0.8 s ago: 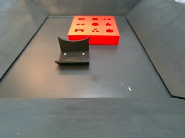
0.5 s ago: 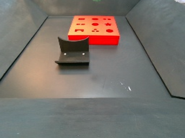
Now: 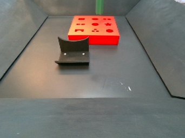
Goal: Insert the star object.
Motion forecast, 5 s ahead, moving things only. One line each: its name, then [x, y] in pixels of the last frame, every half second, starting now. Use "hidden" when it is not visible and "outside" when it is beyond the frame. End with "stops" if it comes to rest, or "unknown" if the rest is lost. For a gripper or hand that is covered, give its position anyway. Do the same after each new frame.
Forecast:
green star peg: [100, 3] [103, 6] [103, 5] [105, 5] [107, 6] [109, 8] [109, 8] [109, 9] [109, 10] [109, 11] [109, 13]

